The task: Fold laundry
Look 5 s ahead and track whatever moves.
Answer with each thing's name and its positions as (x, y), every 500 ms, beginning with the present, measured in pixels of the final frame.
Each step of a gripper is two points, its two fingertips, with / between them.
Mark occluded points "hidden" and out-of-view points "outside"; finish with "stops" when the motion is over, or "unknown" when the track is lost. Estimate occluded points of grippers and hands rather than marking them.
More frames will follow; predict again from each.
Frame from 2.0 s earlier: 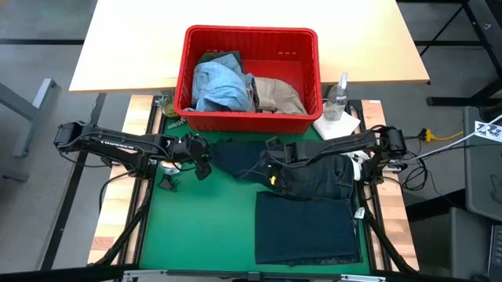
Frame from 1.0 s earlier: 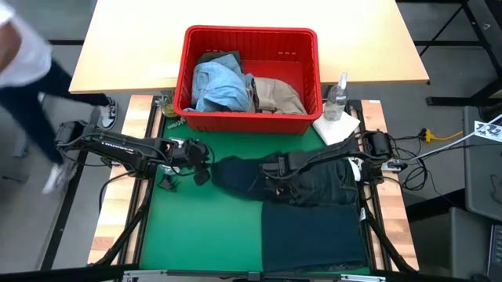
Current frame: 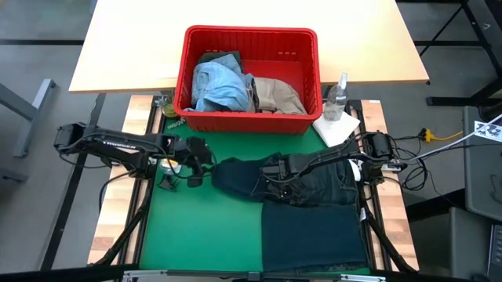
left gripper: (215, 172)/(213, 160) (217, 170)/(215, 163) (217, 161)/(216, 157) (217, 161)/(216, 157) (217, 161)/(216, 157) (217, 160)/(216, 156) (217, 160)/(216, 156) (218, 158)/(216, 154) (218, 156)/(217, 152) stops
right gripper: (271, 191)/(270, 188) (271, 191)/(270, 188) (267, 192)/(264, 186) (260, 192)/(257, 181) (243, 206)/(239, 191) (231, 204)/(227, 188) (224, 187)/(224, 172) (224, 188)/(223, 173) (222, 189)/(221, 175) (221, 186)/(221, 172) (222, 183)/(222, 170)

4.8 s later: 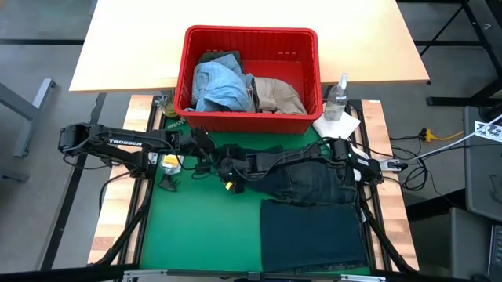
right gripper: (222, 183)/(222, 169) (223, 183)/(223, 170) (223, 185)/(222, 171) (230, 189)/(225, 177) (245, 201)/(235, 192) (234, 199)/(227, 188) (219, 192)/(218, 180) (223, 190)/(220, 179) (235, 194)/(224, 186) (239, 198)/(226, 192) (240, 199)/(225, 194)

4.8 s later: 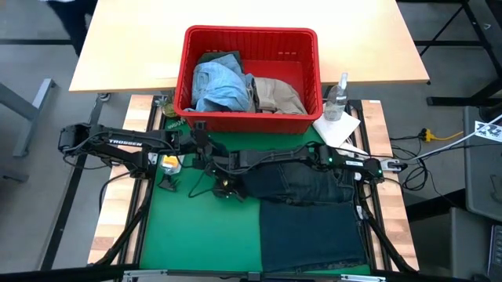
left gripper: (213, 149)/(212, 145) (212, 149)/(211, 145) (211, 149)/(210, 145) (209, 158)/(207, 149) (209, 172)/(206, 161) (214, 182)/(212, 173) (221, 189)/(217, 181) (216, 186)/(209, 175) (222, 179)/(215, 167) (227, 176)/(221, 165) (231, 174)/(226, 164)
right gripper: (242, 200)/(227, 195) (236, 198)/(222, 193) (233, 193)/(222, 187) (240, 185)/(232, 180) (252, 182)/(246, 177) (263, 182)/(257, 180) (271, 183)/(267, 181) (285, 186)/(281, 184) stops

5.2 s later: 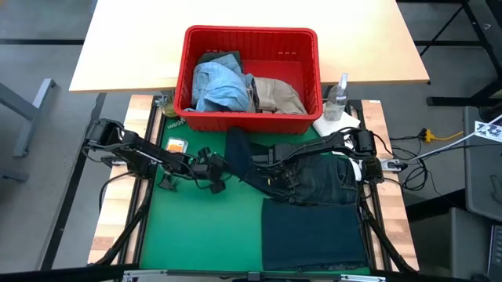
dark denim jeans: (290, 170) (283, 173) (271, 180) (270, 181) (268, 181) (262, 184) stops
folded navy trousers: (314, 236) (311, 236) (308, 237) (308, 238) (308, 238) (304, 238) stops
left gripper: (231, 172)/(228, 166) (220, 175)/(219, 172) (209, 189)/(207, 186) (207, 190)/(206, 187) (206, 191)/(205, 188) (199, 193)/(198, 190) (193, 194)/(190, 188) (189, 197)/(185, 190) stops
right gripper: (284, 186)/(280, 184) (272, 186)/(268, 183) (268, 185)/(264, 181) (267, 195)/(264, 190) (267, 205)/(263, 198) (264, 201)/(260, 193) (254, 180)/(252, 172) (250, 168)/(246, 160) (250, 169)/(244, 162) (250, 166)/(245, 161) (251, 164)/(248, 160)

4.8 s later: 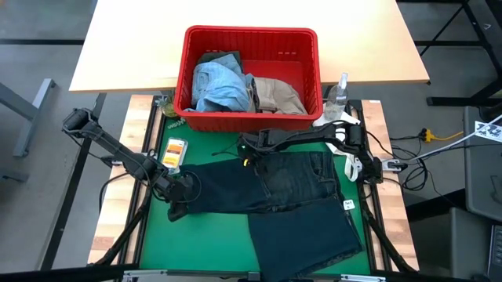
left gripper: (188, 195)/(187, 192) (189, 194)/(188, 190) (190, 192)/(188, 189) (190, 192)/(189, 188) (192, 192)/(190, 188) (197, 197)/(193, 188) (201, 201)/(197, 191) (199, 198)/(195, 189) (197, 186)/(195, 176) (196, 178)/(195, 168) (196, 174)/(196, 170)
right gripper: (249, 164)/(246, 161) (252, 162)/(250, 159) (255, 161)/(253, 157) (257, 161)/(255, 157) (258, 168)/(254, 162) (258, 183)/(254, 174) (260, 189)/(256, 180) (256, 187)/(253, 177) (251, 179)/(248, 170) (250, 174)/(246, 166) (253, 173)/(249, 169)

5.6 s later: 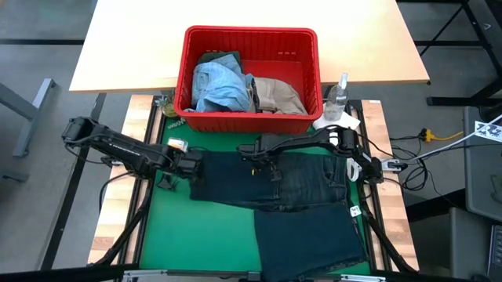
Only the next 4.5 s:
dark denim jeans: (269, 179) (269, 179) (269, 179) (269, 179) (269, 179) (269, 179) (266, 177) (259, 173) stops
left gripper: (202, 167)/(202, 164) (202, 170)/(202, 165) (201, 171)/(201, 166) (200, 172)/(199, 167) (199, 173)/(199, 169) (197, 172)/(196, 169) (191, 168)/(190, 165) (182, 161)/(182, 157) (182, 158)/(182, 155) (187, 159)/(186, 154)
right gripper: (259, 169)/(256, 166) (264, 166)/(259, 161) (277, 174)/(272, 166) (289, 181)/(286, 171) (317, 181)/(314, 171) (319, 185)/(317, 180) (317, 186)/(315, 183) (316, 186)/(315, 183) (314, 193)/(310, 188) (312, 214)/(305, 210)

